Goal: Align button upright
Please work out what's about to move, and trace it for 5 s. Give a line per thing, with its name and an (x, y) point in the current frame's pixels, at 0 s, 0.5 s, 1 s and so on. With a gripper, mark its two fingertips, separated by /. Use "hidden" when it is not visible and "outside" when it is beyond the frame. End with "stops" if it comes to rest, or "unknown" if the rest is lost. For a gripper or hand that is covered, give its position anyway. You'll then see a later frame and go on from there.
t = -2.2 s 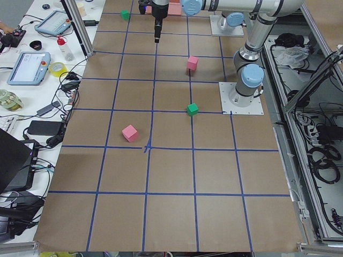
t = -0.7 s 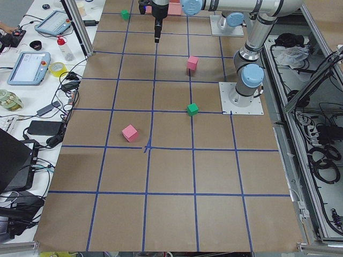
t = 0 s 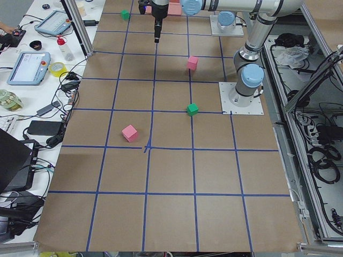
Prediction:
robot's right gripper: outside outside outside (165, 1)/outside (164, 5)/outside (163, 7)/(166, 0) (164, 9)/(167, 3) (164, 6)/(166, 3) outside outside outside

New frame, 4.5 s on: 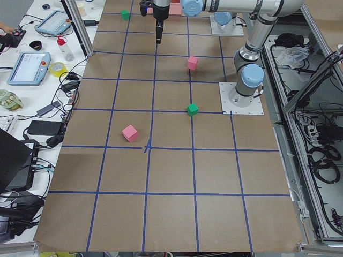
yellow-capped push button: hidden hidden hidden (141, 40) (142, 52) (142, 54) stops
robot's left gripper: (158, 44)/(159, 34) (158, 44)/(159, 33) (158, 44)/(159, 33) (156, 44)/(156, 34) (151, 57)/(152, 47) (155, 68)/(155, 58) (162, 75)/(163, 65) (159, 74)/(159, 64) (155, 71)/(155, 61) (157, 71)/(158, 62) (155, 69)/(156, 60)
robot's right gripper: outside outside (144, 25)/(145, 22) (141, 46)/(143, 43) (142, 55)/(143, 52) (142, 57)/(143, 54) (143, 58)/(144, 55) (143, 54)/(144, 47) (148, 35)/(147, 27) (159, 9)/(157, 2) (164, 1)/outside

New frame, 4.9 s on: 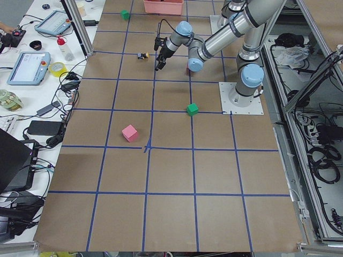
robot's left gripper: (155, 70)/(157, 61) (151, 66)/(153, 57) (147, 61)/(147, 52) (147, 60)/(147, 51) (147, 60)/(147, 53) (146, 58)/(147, 55) (145, 56)/(146, 52) (143, 52)/(143, 49) (147, 52)/(148, 48) (157, 50)/(157, 46) (162, 45)/(159, 41)
robot's right gripper: (164, 2)/outside outside outside outside outside stops

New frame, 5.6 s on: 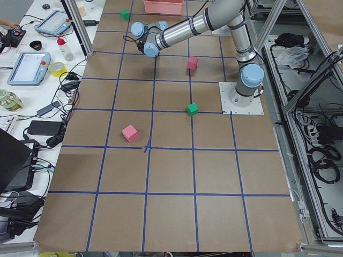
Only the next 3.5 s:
robot's left gripper: (161, 49)/(158, 45) (162, 51)/(155, 44) (158, 53)/(151, 44) (154, 54)/(153, 44) (161, 43)/(161, 33) (161, 39)/(162, 29) (156, 39)/(157, 29) (156, 40)/(158, 30)

